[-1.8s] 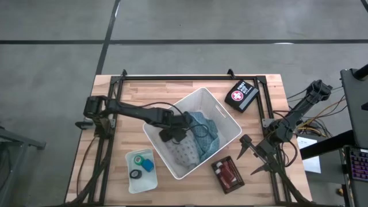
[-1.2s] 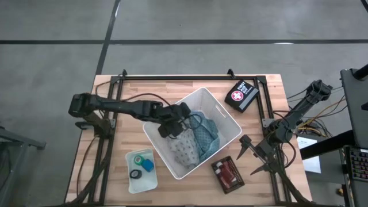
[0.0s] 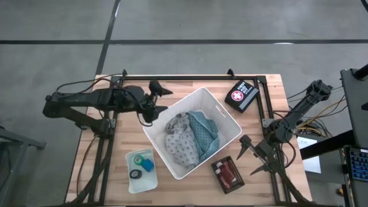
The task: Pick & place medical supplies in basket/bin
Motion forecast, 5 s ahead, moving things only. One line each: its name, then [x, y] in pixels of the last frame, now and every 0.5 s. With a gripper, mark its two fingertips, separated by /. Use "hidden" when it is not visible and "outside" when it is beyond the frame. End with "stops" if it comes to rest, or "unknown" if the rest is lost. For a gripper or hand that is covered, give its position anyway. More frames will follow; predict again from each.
robot's left gripper: [173, 93]/[168, 107] [167, 87]/[167, 106] [156, 79]/[157, 99] [147, 87]/[145, 107] [142, 97]/[140, 109] [130, 99]/[129, 107] [123, 102]/[123, 109] [132, 104]/[133, 110] [144, 109]/[145, 113] [146, 115]/[146, 115] [146, 115]/[146, 115]

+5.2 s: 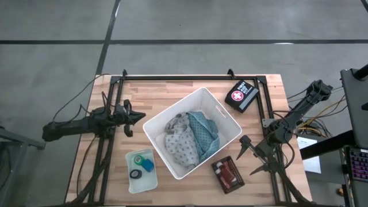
robot's right gripper: [250, 175]/[237, 160] [250, 175]/[237, 160] [247, 172]/[235, 157] [246, 161]/[236, 144] [250, 149]/[242, 132] [252, 153]/[243, 136] [252, 153]/[242, 136] [251, 151]/[243, 136] [250, 154]/[247, 150] [247, 154]/[247, 154] [254, 150]/[254, 150]

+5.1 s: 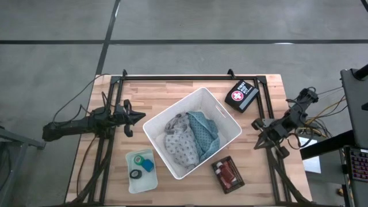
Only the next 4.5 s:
robot's right gripper: [254, 149]/[254, 149] [256, 149]/[256, 149] [250, 152]/[250, 152] [248, 155]/[248, 155] [251, 159]/[251, 159] stops

